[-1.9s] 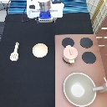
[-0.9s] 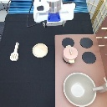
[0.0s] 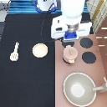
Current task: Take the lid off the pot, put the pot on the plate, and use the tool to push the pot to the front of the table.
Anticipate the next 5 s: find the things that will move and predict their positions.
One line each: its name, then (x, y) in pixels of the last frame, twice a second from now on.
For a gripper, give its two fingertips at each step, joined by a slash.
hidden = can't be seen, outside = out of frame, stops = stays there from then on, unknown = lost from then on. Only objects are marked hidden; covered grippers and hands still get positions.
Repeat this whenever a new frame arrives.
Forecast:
pink pot lid: (71, 52) (71, 52) (71, 52) (71, 52) (70, 52) (71, 52) (74, 48) (73, 41) (70, 38) (68, 38) (68, 41)
gripper: (62, 40)/(75, 39) (65, 48)/(78, 47) (65, 52)/(77, 51) (64, 53)/(76, 52) (66, 53)/(74, 53) (69, 53)/(71, 53) (73, 47)/(74, 47) (72, 39)/(73, 39) (69, 37)/(70, 37) (67, 38)/(68, 37) (68, 41)/(69, 41)

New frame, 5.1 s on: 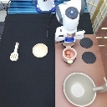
pink pot with cream handles: (69, 55) (69, 55) (69, 55) (69, 55) (69, 55) (69, 55) (69, 55) (70, 55) (71, 54) (69, 53) (64, 51)
gripper: (68, 42)/(69, 42) (67, 40)/(72, 39) (64, 39)/(76, 38) (63, 42)/(75, 41) (58, 46)/(70, 46) (54, 52)/(65, 52) (54, 54)/(65, 54) (57, 54)/(67, 54) (61, 54)/(68, 53) (64, 55)/(66, 54) (60, 54)/(62, 54)

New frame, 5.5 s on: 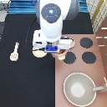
pink pot with cream handles: (59, 50) (52, 47) (47, 45) (43, 44) (43, 46) (41, 47) (41, 48) (41, 49) stops
gripper: (51, 50)/(53, 50) (45, 46)/(47, 46) (41, 45)/(43, 45) (37, 43)/(39, 43) (37, 46)/(38, 46) (35, 47)/(37, 47) (34, 47)/(35, 48) (34, 49)/(36, 49) (33, 49)/(34, 49) (32, 48)/(37, 48) (22, 42)/(34, 43)

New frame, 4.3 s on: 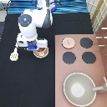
cream slotted spatula: (15, 52) (15, 52) (15, 52) (15, 52) (15, 52) (15, 52) (15, 52) (15, 52) (14, 50) (15, 44) (21, 39)
gripper: (33, 49)/(36, 49) (27, 44)/(37, 44) (14, 40)/(26, 41) (5, 38)/(17, 39) (6, 43)/(17, 43) (10, 47)/(20, 47) (9, 46)/(19, 47) (13, 49)/(18, 49) (15, 46)/(17, 46) (14, 41)/(16, 41) (20, 34)/(22, 34)

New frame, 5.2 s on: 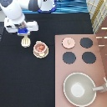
pink pot with cream handles: (40, 49) (40, 49) (40, 49) (40, 49) (40, 49) (40, 52) (38, 59) (36, 67) (35, 74) (33, 81) (32, 87)
cream round plate: (41, 51) (41, 51) (41, 51) (41, 51) (41, 51) (40, 54) (39, 61) (37, 68) (36, 76) (34, 82) (33, 88)
cream slotted spatula: (26, 37) (34, 36) (40, 31) (41, 29) (41, 32) (43, 38) (42, 44) (40, 51) (38, 59) (37, 65) (35, 70)
gripper: (24, 34)/(27, 34) (33, 33)/(35, 32) (38, 27)/(41, 27) (40, 24)/(42, 24) (39, 29)/(42, 28) (42, 34)/(44, 34) (41, 40)/(43, 39) (39, 47)/(41, 46) (37, 54)/(39, 54) (36, 60)/(38, 60) (35, 65)/(37, 65)

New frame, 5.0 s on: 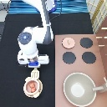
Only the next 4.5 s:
pink pot with cream handles: (32, 87) (32, 87) (34, 90) (35, 93) (36, 94) (36, 95) (36, 96) (35, 101) (35, 102) (35, 102)
cream round plate: (33, 88) (33, 88) (35, 90) (37, 93) (38, 95) (37, 95) (37, 96) (36, 101) (36, 102) (36, 102)
cream slotted spatula: (35, 70) (29, 67) (29, 70) (30, 73) (32, 75) (36, 76) (40, 76) (41, 80) (40, 78) (38, 73)
gripper: (35, 65)/(37, 65) (28, 62)/(31, 62) (27, 67)/(29, 67) (28, 72)/(30, 72) (30, 69)/(32, 69) (33, 67)/(36, 67) (40, 70)/(42, 70) (39, 76)/(42, 76) (39, 73)/(42, 73) (36, 69)/(39, 69)

